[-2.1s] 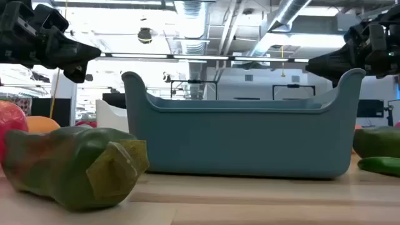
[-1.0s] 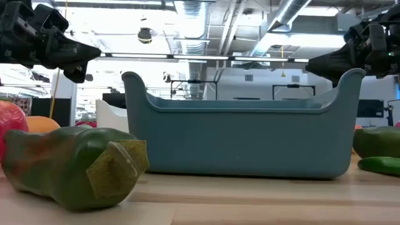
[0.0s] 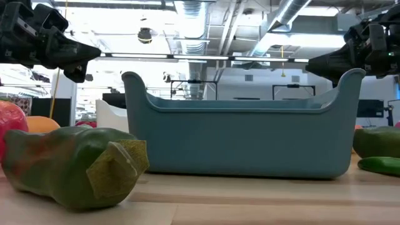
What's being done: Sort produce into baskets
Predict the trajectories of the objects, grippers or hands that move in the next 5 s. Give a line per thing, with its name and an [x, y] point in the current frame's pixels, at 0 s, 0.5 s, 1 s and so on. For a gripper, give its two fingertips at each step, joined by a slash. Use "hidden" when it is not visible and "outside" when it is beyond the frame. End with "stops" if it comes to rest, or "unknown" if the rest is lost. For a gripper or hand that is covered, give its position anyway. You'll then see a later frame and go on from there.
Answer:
robot's right gripper: [309, 65]/[306, 70] [309, 64]/[306, 70] [309, 61]/[306, 67] [310, 53]/[305, 66] [312, 44]/[306, 59] [318, 35]/[321, 43] [339, 63]/[345, 64] [351, 84]/[350, 82] [351, 97]/[346, 93] [345, 109]/[339, 105] [352, 130]/[346, 127]

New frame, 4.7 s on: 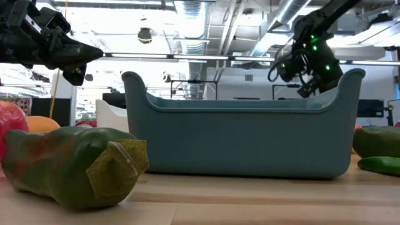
orange-red peach: [354, 136] [354, 136] [357, 134] [340, 115] [291, 87] [232, 80] [205, 89] [201, 90] hidden hidden hidden
robot's left gripper: [102, 56]/[102, 56] [102, 56]/[102, 56] [102, 56]/[102, 56] [102, 55]/[102, 55] [103, 56]/[103, 56] [103, 56]/[103, 56] [105, 57]/[105, 57] [108, 59]/[108, 59] [109, 63]/[109, 56] [106, 44]/[108, 31] [96, 39]/[103, 30]
robot's right gripper: [358, 117]/[350, 116] [354, 134]/[349, 131] [360, 137]/[356, 134] [344, 114]/[341, 112] [297, 85]/[300, 82] [227, 73]/[233, 74] [200, 91]/[207, 90] [200, 91]/[206, 90] [200, 92]/[209, 90] [203, 90]/[210, 87] [214, 56]/[221, 56]

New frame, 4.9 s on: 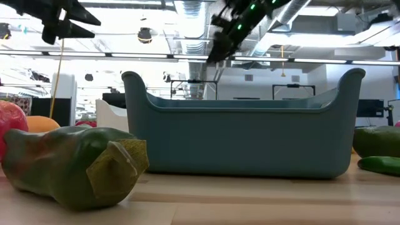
dark red apple: [87, 133] [87, 133] [87, 133] [87, 133] [87, 133] [87, 133] [86, 132] [98, 113] [115, 97] [150, 94] [171, 92]
robot's left gripper: [97, 37]/[103, 27] [91, 58]/[100, 55] [86, 81]/[97, 82] [87, 91]/[95, 91] [84, 106]/[91, 111] [79, 120]/[83, 128] [90, 127]/[93, 137] [88, 126]/[90, 133] [118, 84]/[124, 85] [166, 73]/[173, 74] [168, 98]/[175, 101]
robot's right gripper: [207, 62]/[215, 62] [234, 35]/[238, 39] [255, 33]/[257, 41] [265, 38]/[267, 47] [265, 33]/[265, 43] [265, 28]/[263, 40] [266, 27]/[263, 38] [269, 29]/[266, 40] [278, 33]/[275, 45] [281, 35]/[277, 47] [286, 34]/[282, 48]

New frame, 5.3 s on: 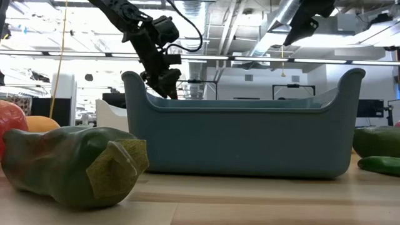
small round red fruit: [399, 137] [399, 137] [399, 137] [399, 137] [399, 137] [398, 136] [398, 117] [344, 99] [276, 84] [208, 68] [202, 85]
robot's left gripper: [166, 98]/[176, 102] [166, 98]/[176, 102] [166, 98]/[176, 102] [166, 98]/[176, 102] [166, 98]/[176, 102] [166, 98]/[177, 102] [169, 92]/[179, 95] [174, 67]/[180, 66] [156, 52]/[156, 44] [126, 53]/[125, 41] [106, 68]/[100, 54]
robot's right gripper: [290, 27]/[284, 45] [339, 23]/[330, 51] [397, 48]/[370, 69] outside/[389, 94] outside/[396, 108] outside/[399, 128] outside [353, 64]/[341, 69] [249, 44]/[251, 45] [207, 70]/[215, 68] [199, 89]/[207, 85]

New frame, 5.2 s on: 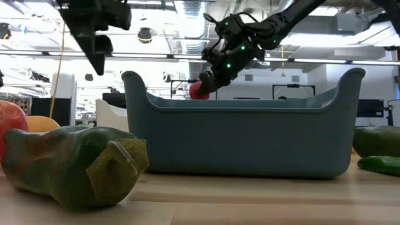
large red-yellow apple: [1, 134] [1, 134] [1, 134] [1, 133] [3, 133] [9, 124] [81, 61] [147, 49] [171, 85] [167, 106] hidden
robot's left gripper: [100, 75]/[89, 59] [81, 61]/[54, 23] [30, 77]/outside [5, 118]/outside [11, 132]/outside [11, 129]/outside [81, 62]/[43, 20] [160, 51]/[158, 40] [170, 85]/[174, 84] [166, 105]/[171, 109] [164, 104]/[171, 110]
robot's right gripper: [198, 94]/[207, 90] [198, 98]/[209, 92] [198, 99]/[209, 92] [198, 99]/[209, 92] [200, 84]/[212, 79] [218, 39]/[227, 39] [262, 21]/[263, 31] [290, 20]/[285, 37] outside/[303, 31] [355, 13]/[344, 43] outside/[384, 42]

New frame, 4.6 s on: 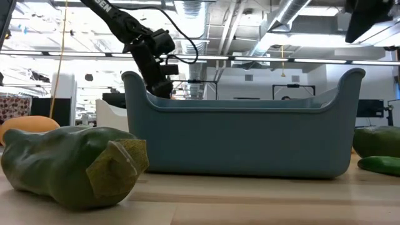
robot's right gripper: [362, 12]/[350, 43] outside/[391, 42] outside outside outside outside outside outside outside outside outside

